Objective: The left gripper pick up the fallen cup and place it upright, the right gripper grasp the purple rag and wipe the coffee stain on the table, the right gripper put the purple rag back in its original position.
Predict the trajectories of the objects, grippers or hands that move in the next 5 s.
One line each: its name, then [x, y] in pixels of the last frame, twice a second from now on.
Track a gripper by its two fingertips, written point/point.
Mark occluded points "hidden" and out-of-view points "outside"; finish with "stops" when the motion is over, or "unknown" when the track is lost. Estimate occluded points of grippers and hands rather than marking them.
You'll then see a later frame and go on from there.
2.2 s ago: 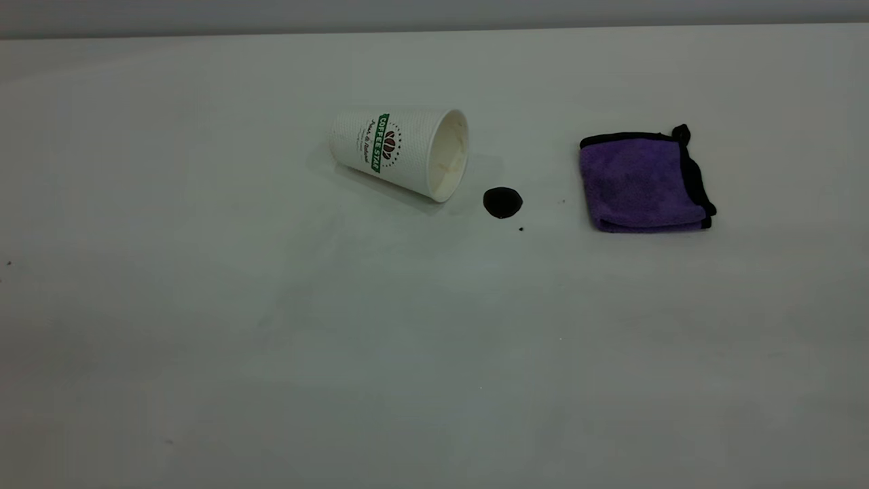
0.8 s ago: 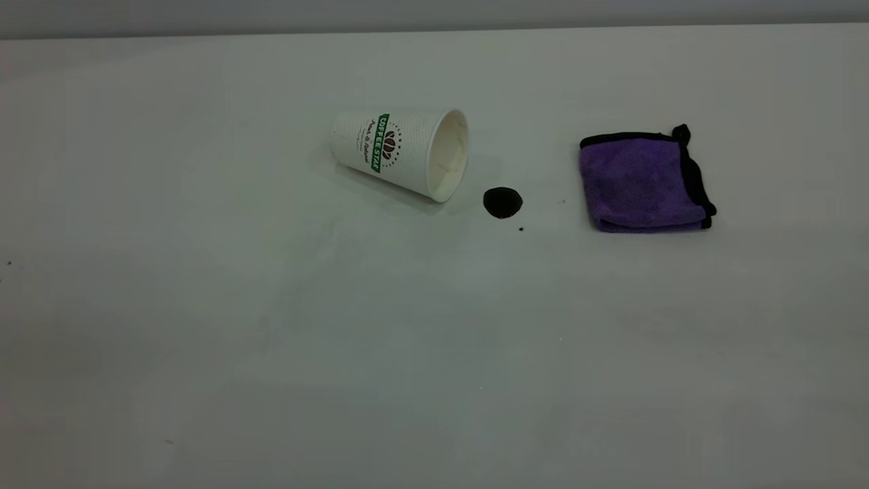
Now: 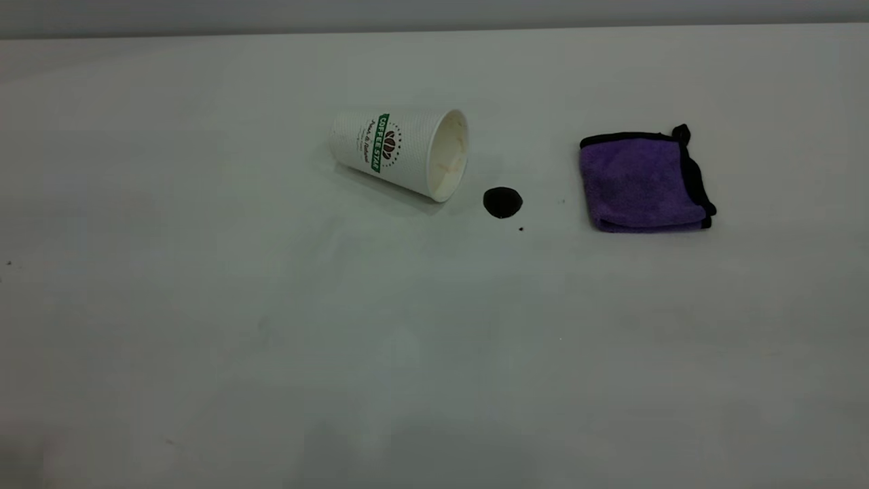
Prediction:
white paper cup: [403, 152] [403, 152] [403, 152] [403, 152] [403, 152] [399, 153] [387, 126] [361, 95] [332, 85] [338, 120] [340, 130]
robot's left gripper: outside outside [279, 26]/[345, 58] [411, 36]/[469, 67] [416, 93]/[468, 123] [386, 119]/[433, 151] [365, 118]/[366, 119] [303, 75]/[304, 75] [292, 91]/[293, 92] [302, 126]/[303, 126] [299, 127]/[306, 127]

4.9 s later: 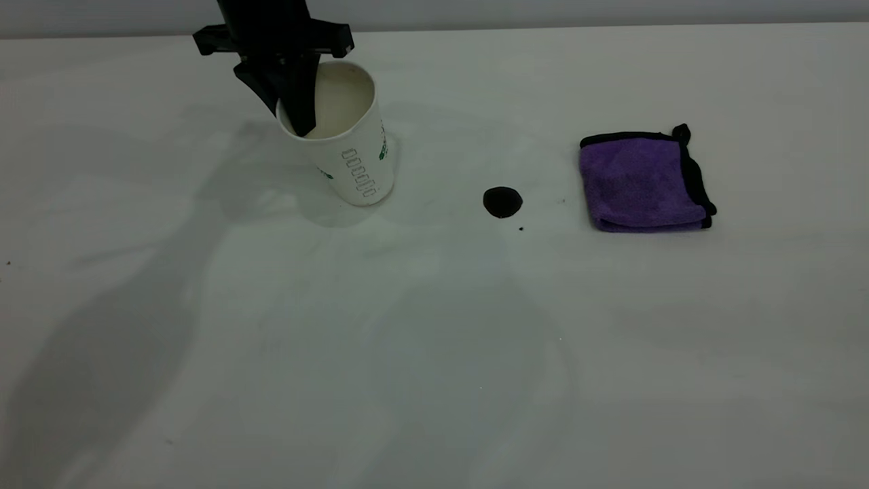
robot's left gripper: [300, 127]/[305, 127] [297, 122]/[315, 123] [301, 99]/[329, 102] [335, 13]/[366, 19] outside outside outside outside outside outside outside

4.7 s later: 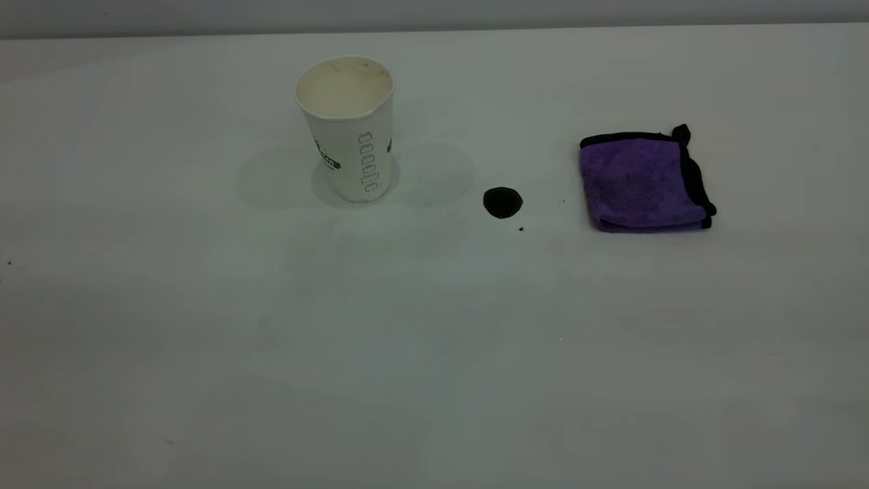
purple rag with black trim: [644, 182] [644, 182] [644, 182] [644, 182] [644, 182] [644, 182] [644, 182] [644, 182] [633, 186] [589, 185] [530, 186]
robot's right gripper: outside outside outside outside outside [716, 157]/[770, 142] [633, 186]/[680, 175] [627, 165]/[668, 148] [634, 190]/[662, 178] [580, 180]/[584, 178] [534, 183]/[538, 181]

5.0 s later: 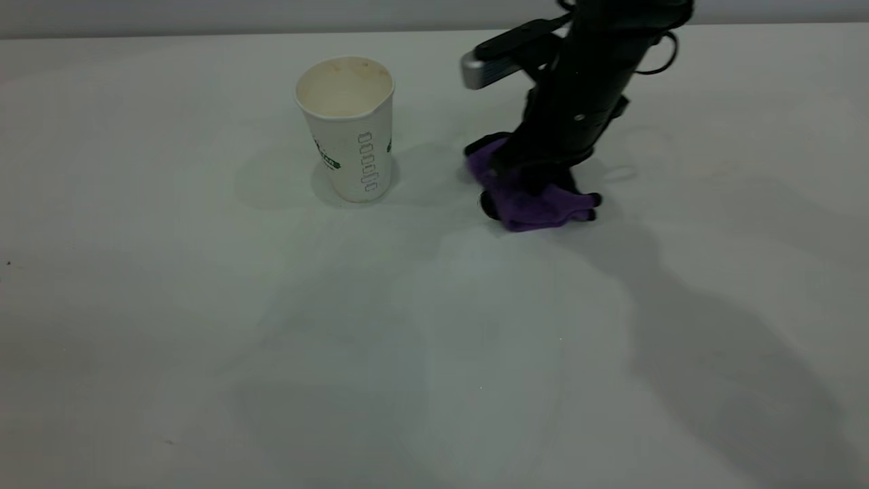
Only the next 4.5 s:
purple rag with black trim: [530, 186] [481, 224] [491, 233] [539, 226] [658, 192] [682, 192] stops
robot's right gripper: [534, 183]/[538, 181] [485, 229]/[489, 226] [461, 280]/[465, 276] [546, 217]/[551, 214] [681, 193]/[689, 192] [658, 192]/[692, 190] [662, 33]/[705, 38] outside outside outside

